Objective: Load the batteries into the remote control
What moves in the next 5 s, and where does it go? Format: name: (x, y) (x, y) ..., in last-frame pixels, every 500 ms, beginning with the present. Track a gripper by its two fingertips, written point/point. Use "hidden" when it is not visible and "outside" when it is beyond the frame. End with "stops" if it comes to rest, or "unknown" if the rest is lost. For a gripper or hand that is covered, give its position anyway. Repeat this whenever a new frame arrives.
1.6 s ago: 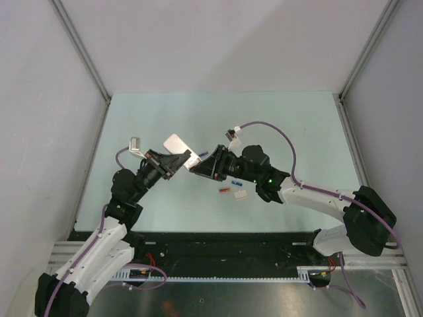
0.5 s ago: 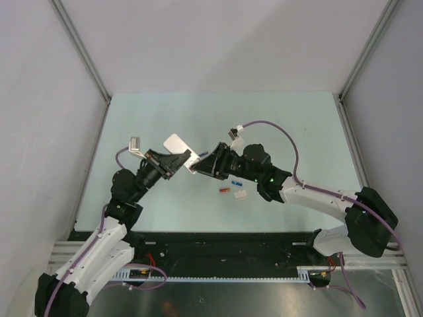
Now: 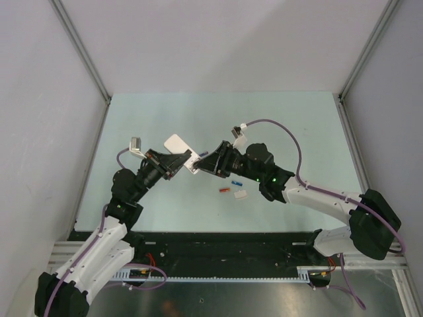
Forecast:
white remote control: (182, 154) (182, 153) (181, 153) (186, 158) (191, 170) (195, 187) (195, 191) (195, 191) (194, 191) (192, 187) (192, 187)
robot's left gripper: (189, 155)/(189, 154) (189, 155)/(190, 154) (189, 154)/(189, 153) (190, 157)/(190, 156) (198, 171)/(198, 171) (199, 187)/(199, 187) (198, 193)/(198, 193) (198, 193)/(198, 193) (198, 193)/(198, 192) (196, 188)/(196, 187) (195, 188)/(196, 187)
robot's right gripper: (194, 164)/(198, 166) (192, 166)/(196, 168) (193, 165)/(194, 166) (204, 159)/(211, 161) (238, 177)/(248, 176) (240, 188)/(248, 186) (236, 184)/(248, 182) (231, 185)/(243, 187) (239, 182)/(252, 184) (238, 178)/(251, 180) (235, 179)/(249, 182)

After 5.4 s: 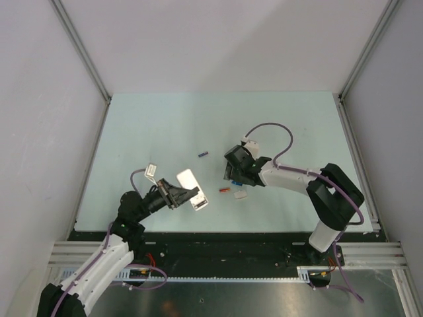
blue battery: (237, 183) hidden hidden hidden hidden hidden hidden hidden (245, 163) hidden hidden
robot's right gripper: (228, 176)/(243, 179) (231, 181)/(245, 184) (231, 180)/(243, 183) (233, 180)/(240, 181) (231, 180)/(242, 180) (236, 179)/(245, 178) (240, 177)/(249, 175) (238, 163)/(248, 159) (245, 157)/(248, 157) (240, 160)/(241, 160) (243, 165)/(244, 165)

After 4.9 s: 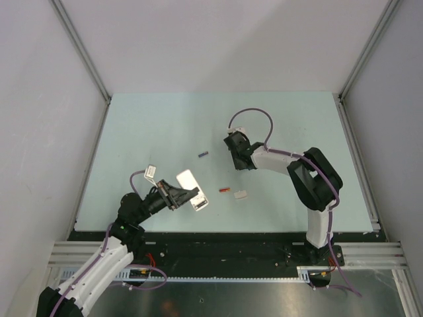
white remote control: (192, 190) (192, 190) (192, 190) (192, 190) (192, 190) (192, 190) (192, 190) (192, 190) (198, 185) (208, 177) (214, 173)
robot's left gripper: (196, 191)/(197, 191) (196, 191)/(196, 191) (196, 191)/(196, 191) (196, 192)/(196, 191) (196, 191)/(196, 191) (195, 191)/(196, 191) (195, 191)/(196, 191) (196, 191)/(196, 191) (201, 189)/(202, 188) (213, 177)/(213, 176) (221, 171)/(221, 170)
robot's right gripper: (242, 165)/(243, 164) (234, 156)/(251, 154) (237, 166)/(257, 165) (240, 170)/(257, 169) (241, 168)/(256, 167) (242, 168)/(256, 166) (243, 168)/(252, 167) (243, 171)/(252, 170) (236, 175)/(246, 171) (229, 181)/(239, 176) (225, 178)/(235, 173)

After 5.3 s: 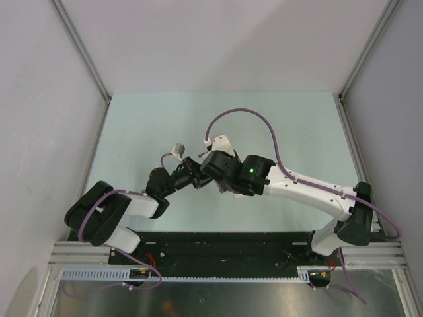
robot's right gripper: (224, 180)/(234, 175) (222, 183)/(232, 177) (222, 184)/(232, 178) (221, 185)/(233, 178) (221, 186)/(235, 177) (217, 181)/(236, 172) (233, 170)/(252, 168) (231, 169)/(243, 171) (227, 173)/(236, 175) (228, 175)/(236, 177) (225, 178)/(233, 180)

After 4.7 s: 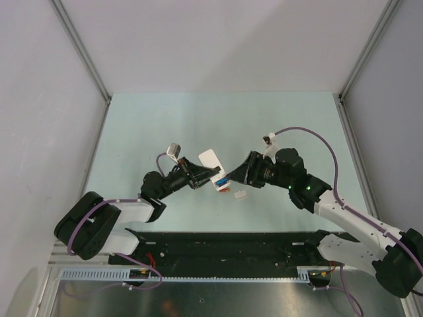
white remote control: (214, 170) (214, 170) (214, 169) (214, 169) (213, 169) (213, 168) (209, 165) (205, 162) stops
blue battery: (222, 182) (222, 182) (221, 180) (221, 180) (220, 180) (221, 179) (218, 175) (215, 172) stops
robot's left gripper: (218, 171)/(218, 170) (218, 171)/(218, 170) (218, 170)/(218, 169) (218, 170)/(217, 169) (217, 170)/(217, 169) (217, 169)/(217, 168) (214, 164)/(213, 163) (209, 163)/(209, 162) stops
robot's right gripper: (227, 176)/(235, 178) (224, 178)/(233, 180) (230, 173)/(239, 176) (228, 176)/(237, 178) (227, 175)/(237, 178) (228, 175)/(238, 178) (226, 172)/(235, 177) (221, 164)/(227, 170) (219, 165)/(223, 170) (217, 165)/(221, 171) (216, 166)/(219, 170)

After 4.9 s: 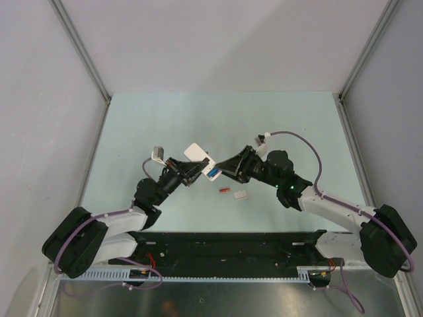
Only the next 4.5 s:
robot's right gripper: (216, 166)/(219, 170) (215, 167)/(217, 169) (212, 169)/(214, 171) (209, 172)/(213, 176) (212, 171)/(215, 175) (213, 172)/(214, 174) (214, 171)/(221, 177) (218, 168)/(224, 172) (217, 170)/(223, 174) (215, 170)/(220, 174)

